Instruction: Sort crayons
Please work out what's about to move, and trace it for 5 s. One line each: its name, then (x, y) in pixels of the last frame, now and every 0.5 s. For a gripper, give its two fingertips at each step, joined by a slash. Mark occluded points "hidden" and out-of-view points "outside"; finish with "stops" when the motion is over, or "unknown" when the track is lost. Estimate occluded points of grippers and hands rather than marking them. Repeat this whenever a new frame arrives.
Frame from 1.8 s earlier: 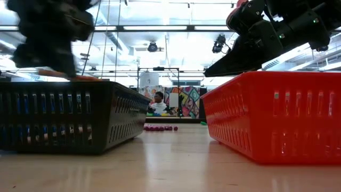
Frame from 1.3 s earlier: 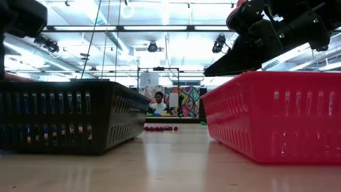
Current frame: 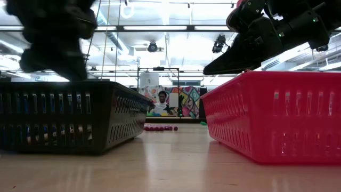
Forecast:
robot's left gripper: (83, 85)/(88, 79) (115, 97)/(120, 95) (127, 116)/(132, 116) (126, 118)/(131, 118) (138, 110)/(142, 110) (141, 122)/(145, 122) (139, 126)/(144, 126) (142, 125)/(145, 125) (149, 123)/(151, 123) (151, 115)/(153, 115) (149, 104)/(150, 104)

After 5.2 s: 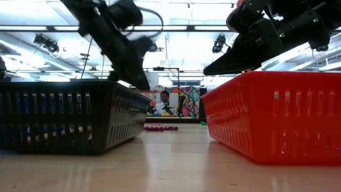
orange crayon: (145, 91) (112, 58) (42, 36) (7, 70) hidden hidden hidden hidden hidden hidden hidden
robot's left gripper: (146, 89)/(148, 88) (121, 60)/(123, 57) (41, 33)/(42, 27) (10, 73)/(13, 69) outside (8, 78)/(16, 66) (101, 76)/(108, 71) (108, 112)/(115, 111) (100, 127)/(106, 129) (100, 130)/(100, 130) (115, 104)/(116, 103)
robot's right gripper: (205, 71)/(204, 73) (205, 69)/(204, 71) (205, 68)/(203, 70) (205, 68)/(203, 70) (205, 68)/(203, 70) (205, 68)/(203, 70) (204, 67)/(203, 70) (204, 68)/(203, 70) (204, 68)/(203, 70) (205, 66)/(204, 69) (202, 57)/(201, 60)

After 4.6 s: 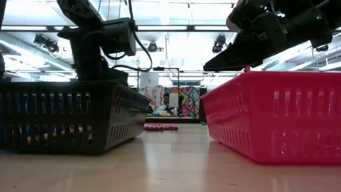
gray marker with black cap: hidden (157, 74) (164, 61) (176, 40) (182, 25) (183, 22) (184, 39) (194, 49) (215, 56) hidden hidden
robot's left gripper: (99, 127)/(99, 128) (129, 96)/(130, 95) (168, 53)/(169, 52) (175, 42)/(176, 41) (179, 27)/(180, 26) (179, 29)/(180, 28) (168, 50)/(172, 51) (152, 73)/(153, 76) (143, 84)/(143, 90) (122, 62)/(120, 64) (113, 58)/(110, 58)
robot's right gripper: (205, 66)/(204, 69) (199, 56)/(199, 60) (189, 41)/(191, 48) (179, 24)/(181, 33) (177, 19)/(179, 26) (178, 21)/(178, 22) (180, 36)/(181, 37) (182, 48)/(183, 50) (209, 49)/(211, 53) (241, 75)/(245, 78) (241, 98)/(257, 105)

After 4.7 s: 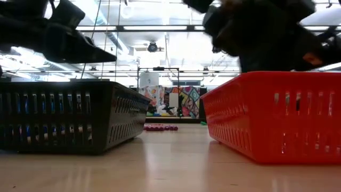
gray marker with black cap: hidden hidden hidden hidden hidden hidden hidden hidden hidden (142, 85) (148, 59)
purple marker: (176, 129) (176, 129) (176, 129) (176, 129) (176, 129) (176, 129) (182, 129) (195, 129) (206, 128) hidden hidden
purple marker: (172, 129) (172, 129) (172, 129) (172, 129) (172, 129) (172, 129) (178, 129) (189, 129) (199, 128) (206, 128) hidden
purple marker: (167, 128) (167, 128) (167, 128) (167, 128) (167, 128) (167, 128) (173, 128) (183, 128) (193, 129) (200, 129) (206, 129)
purple marker: (161, 129) (161, 129) (161, 129) (161, 129) (161, 129) (161, 129) (167, 129) (175, 129) (183, 129) (189, 129) (189, 129)
purple marker: (157, 129) (157, 129) (157, 129) (157, 129) (157, 129) (157, 129) (161, 129) (166, 129) stops
purple marker: (152, 129) (152, 129) (152, 129) (152, 129) (152, 129) (152, 129) (156, 129) (161, 129) stops
robot's left gripper: (116, 57)/(114, 57) (111, 60)/(107, 59) (114, 81)/(111, 80) (112, 108)/(111, 108) (123, 120)/(124, 122) (127, 121)/(129, 120) (127, 129)/(130, 129) (124, 133)/(124, 133) (124, 119)/(124, 119) (146, 81)/(146, 81) (153, 51)/(154, 51)
robot's right gripper: (251, 101)/(257, 104) (239, 83)/(259, 92) (209, 71)/(218, 75) (173, 84)/(178, 85) (165, 81)/(171, 82) (166, 82)/(170, 82) (160, 78)/(164, 78) (160, 78)/(164, 78) (174, 94)/(178, 94) (158, 85)/(163, 87) (149, 63)/(153, 66)

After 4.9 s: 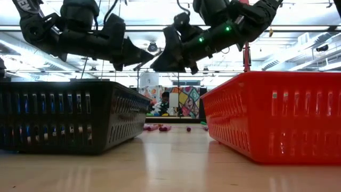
gray marker with black cap: (148, 61) (148, 51) (149, 40) (150, 36) (150, 38) (151, 43) (159, 48) (178, 53) (214, 59) hidden hidden
robot's left gripper: (153, 57)/(153, 56) (154, 36)/(154, 35) (154, 32)/(154, 31) (154, 33)/(154, 31) (154, 36)/(153, 30) (155, 42)/(153, 36) (149, 45)/(147, 39) (143, 59)/(138, 53) (140, 70)/(136, 65) (138, 74)/(135, 69) (135, 83)/(132, 78)
robot's right gripper: (150, 66)/(155, 69) (144, 48)/(147, 51) (142, 38)/(145, 41) (144, 40)/(144, 40) (144, 42)/(145, 43) (144, 47)/(145, 48) (156, 54)/(157, 55) (169, 59)/(170, 61) (215, 66)/(216, 70) (271, 85)/(275, 91) (249, 73)/(257, 87)

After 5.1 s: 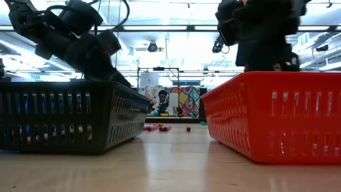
robot's left gripper: (132, 92)/(129, 87) (134, 111)/(135, 111) (149, 114)/(152, 116) (150, 126)/(153, 127) (149, 129)/(149, 130) (145, 114)/(145, 114) (120, 82)/(120, 81) (72, 62)/(73, 60) (27, 85)/(29, 82) (13, 99)/(16, 93) (57, 75)/(60, 65)
robot's right gripper: (239, 66)/(245, 78) (213, 90)/(217, 93) (210, 97)/(213, 99) (200, 93)/(202, 95) (190, 84)/(192, 86) (189, 83)/(190, 84) (187, 81)/(188, 83) (183, 73)/(184, 75) (184, 69)/(183, 72) stops

